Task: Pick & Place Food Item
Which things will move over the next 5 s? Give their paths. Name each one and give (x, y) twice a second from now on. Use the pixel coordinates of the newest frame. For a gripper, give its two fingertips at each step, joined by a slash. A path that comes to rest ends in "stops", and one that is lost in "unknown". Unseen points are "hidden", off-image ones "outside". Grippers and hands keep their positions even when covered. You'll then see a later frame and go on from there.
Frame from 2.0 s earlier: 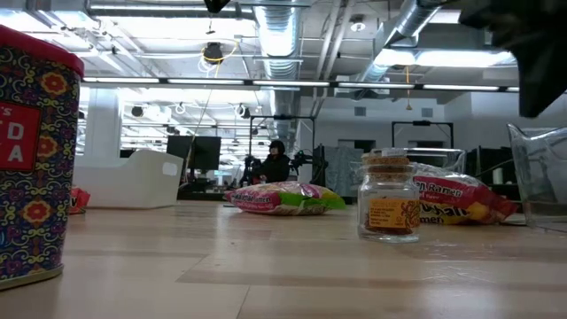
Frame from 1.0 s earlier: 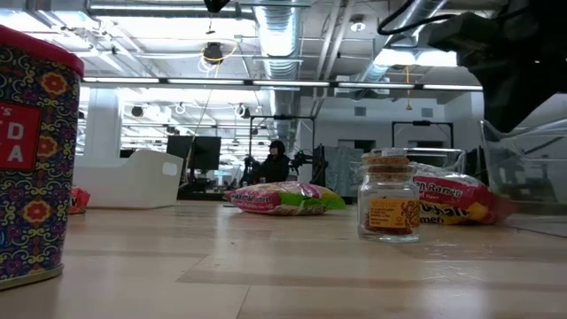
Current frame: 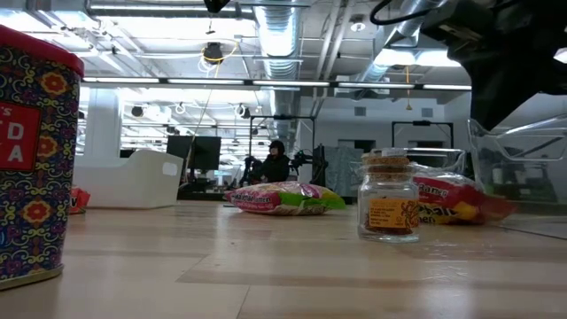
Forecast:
red ramen packet: (450, 195) (450, 195) (450, 195) (450, 195) (450, 195) (450, 195) (450, 195) (450, 195) (450, 195) (450, 195) (429, 184)
robot's right gripper: (476, 136)/(476, 136) (490, 127)/(490, 127) (474, 70)/(474, 70) (464, 46)/(465, 48) (511, 79)/(525, 89) (461, 99)/(470, 108) (411, 110)/(420, 124) (401, 139)/(409, 150) (398, 165)/(406, 171) (391, 178)/(397, 180) (394, 174)/(394, 174)

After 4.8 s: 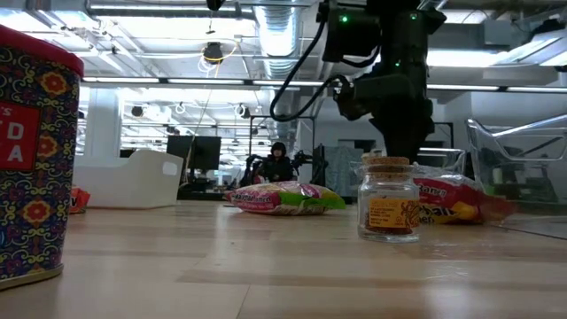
red ramen packet: (450, 195) (398, 168) (454, 99) (514, 37) (525, 41) (534, 60) (535, 108) (533, 153) (538, 185) (537, 204) (528, 203)
robot's right gripper: (396, 180)/(397, 180) (373, 129)/(373, 129) (413, 58)/(413, 58) outside (545, 1)/(545, 1) (564, 19)/(564, 19) (565, 66)/(565, 66) outside outside/(553, 101) outside outside

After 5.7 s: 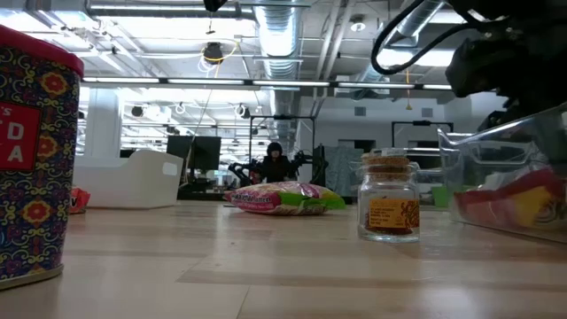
robot's right gripper: outside outside outside (503, 45)/(503, 45) (498, 74)/(506, 88) (489, 140)/(502, 148) (508, 162)/(517, 167) (510, 153)/(513, 158) (531, 162)/(538, 171) (541, 183)/(549, 189) (562, 203)/(565, 209)

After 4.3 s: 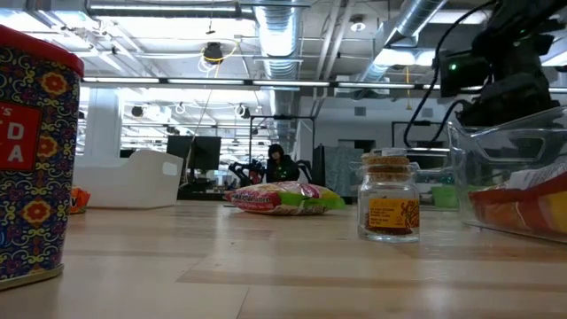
metal spoon: hidden hidden hidden hidden hidden hidden hidden hidden (505, 183) (496, 149) (466, 96)
robot's left gripper: outside outside outside outside outside outside outside outside outside outside (272, 5)/outside
robot's right gripper: (535, 172)/(542, 179) (555, 194)/(561, 201) (558, 214)/(564, 218) (562, 219)/(565, 221) (556, 220)/(561, 221) (554, 222)/(559, 222) outside outside (525, 194)/(525, 194) (496, 144)/(496, 144) (437, 92)/(437, 92)

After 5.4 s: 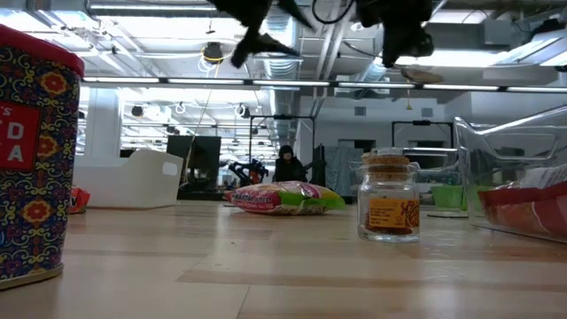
metal spoon: (397, 65) (380, 60) (364, 57) (355, 56) (352, 56) (352, 56) (350, 55) (321, 73) (273, 92) (189, 101) (149, 117)
robot's left gripper: (303, 54)/(317, 31) (313, 46)/(324, 22) (312, 47)/(323, 25) (312, 47)/(324, 24) (317, 38)/(322, 28) (319, 34)/(319, 33) (319, 33)/(319, 33) (315, 44)/(316, 43) (276, 66)/(276, 66) (207, 58)/(207, 58) (184, 81)/(184, 81)
robot's right gripper: (384, 67)/(384, 67) (365, 59)/(366, 59) (352, 55)/(352, 55) (346, 56)/(346, 56) (343, 57)/(343, 57) (343, 57)/(344, 57) (330, 40)/(335, 55) (337, 38)/(344, 59) (348, 33)/(355, 53) stops

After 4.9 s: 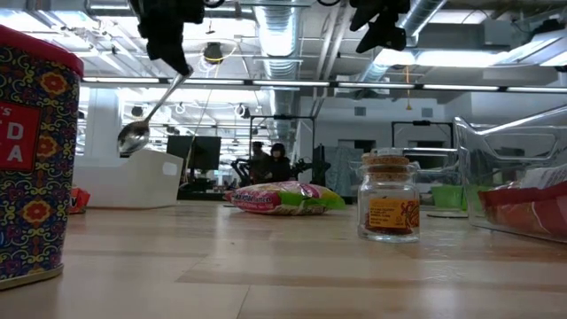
metal spoon: (152, 113) (136, 130) (120, 146) (113, 155) (105, 164) hidden hidden hidden hidden hidden hidden
robot's left gripper: (186, 76)/(186, 76) (165, 95)/(165, 95) (164, 126)/(164, 126) (164, 134)/(164, 134) (144, 160)/(143, 160) (154, 167)/(154, 166) (173, 167)/(173, 167) (178, 165)/(178, 165) (178, 165)/(178, 165) (179, 165)/(179, 165) (170, 165)/(170, 165)

